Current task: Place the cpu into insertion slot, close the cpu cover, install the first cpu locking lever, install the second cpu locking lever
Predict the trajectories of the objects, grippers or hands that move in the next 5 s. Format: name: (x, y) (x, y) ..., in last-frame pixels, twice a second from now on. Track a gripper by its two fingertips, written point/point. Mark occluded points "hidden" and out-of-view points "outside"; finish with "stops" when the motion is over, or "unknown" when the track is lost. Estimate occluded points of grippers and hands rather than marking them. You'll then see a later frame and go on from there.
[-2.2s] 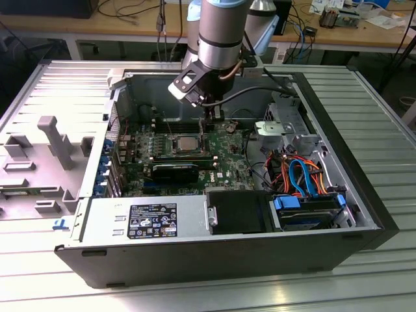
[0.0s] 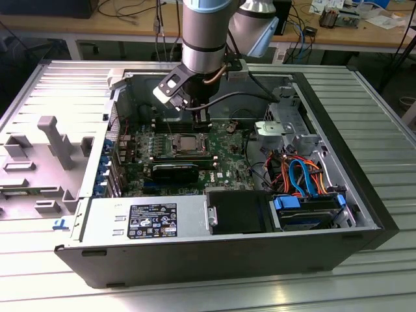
gripper: (197, 131)/(197, 131) (197, 133)/(197, 132) (196, 134)/(196, 134) (193, 136)/(193, 136) (192, 137)/(192, 137) (192, 138)/(192, 137) (192, 138)/(192, 138) (192, 139)/(192, 139) (192, 140)/(192, 140) stops

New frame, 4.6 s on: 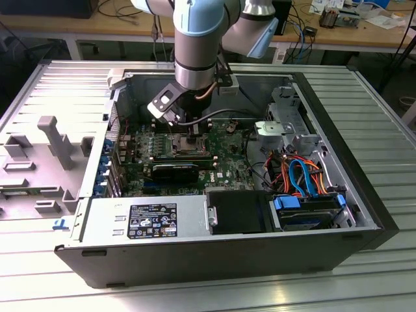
gripper: (191, 141)/(191, 141) (191, 143)/(191, 142) (191, 144)/(191, 143) (191, 144)/(191, 143) (191, 141)/(191, 140) (186, 140)/(185, 140) (182, 140)/(182, 140) (182, 142)/(182, 142) (182, 142)/(182, 142) (182, 140)/(182, 140) (183, 139)/(183, 138)

